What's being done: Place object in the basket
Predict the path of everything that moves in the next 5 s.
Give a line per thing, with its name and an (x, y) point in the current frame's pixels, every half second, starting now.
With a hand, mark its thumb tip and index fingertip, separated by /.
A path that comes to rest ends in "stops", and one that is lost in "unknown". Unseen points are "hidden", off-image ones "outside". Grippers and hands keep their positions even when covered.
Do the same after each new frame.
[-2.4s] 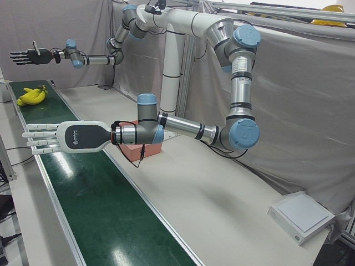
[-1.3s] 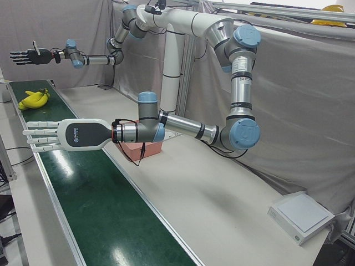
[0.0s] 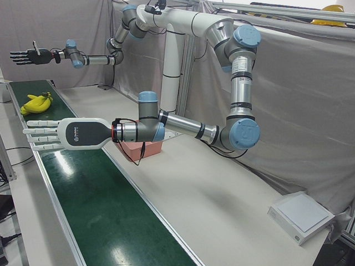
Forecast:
yellow banana bunch: (37, 104) (38, 106) (39, 107) (40, 109) (41, 110) (42, 112) (43, 114) (44, 115) (45, 117) (46, 119) (47, 122)

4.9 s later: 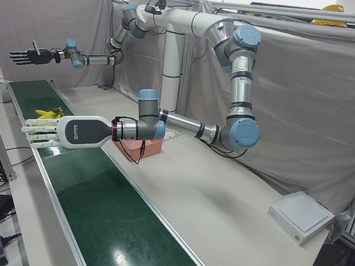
yellow banana bunch: (47, 121) (48, 124) (49, 126) (50, 129) (51, 131) (52, 134) (52, 136) (54, 139) (55, 142) (56, 145) (58, 149)
right robot hand: (71, 121)/(26, 122) (71, 121)/(26, 122) (71, 120)/(26, 119) (72, 115)/(28, 112) (72, 113)/(29, 108) (73, 110)/(31, 104) (74, 109)/(34, 102) (77, 118)/(40, 113) (74, 125)/(38, 121) (72, 129)/(36, 125) (70, 132)/(35, 129)

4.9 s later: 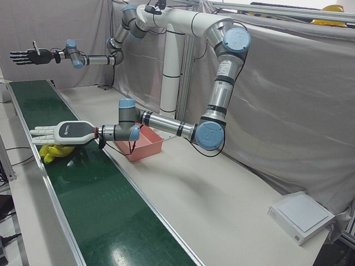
yellow banana bunch: (58, 149) (59, 150) (65, 144) (71, 139) (79, 132) (93, 119) (109, 114) (127, 119) (130, 121) (133, 123) (133, 133)
right robot hand: (70, 132)/(35, 128) (68, 135)/(35, 136) (69, 131)/(43, 133) (71, 127)/(51, 130) (75, 122)/(61, 124) (89, 109)/(75, 111) (105, 105)/(92, 107) (123, 112)/(111, 114) (129, 113)/(118, 116) (135, 115)/(125, 117) (139, 106)/(118, 115)

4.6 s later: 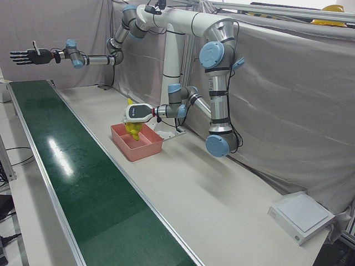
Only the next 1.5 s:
yellow banana bunch: (133, 123) (133, 134) (131, 137) (129, 137)
right robot hand: (136, 115)/(126, 117) (139, 105)/(117, 115) (139, 97)/(111, 110) (137, 91)/(107, 104)

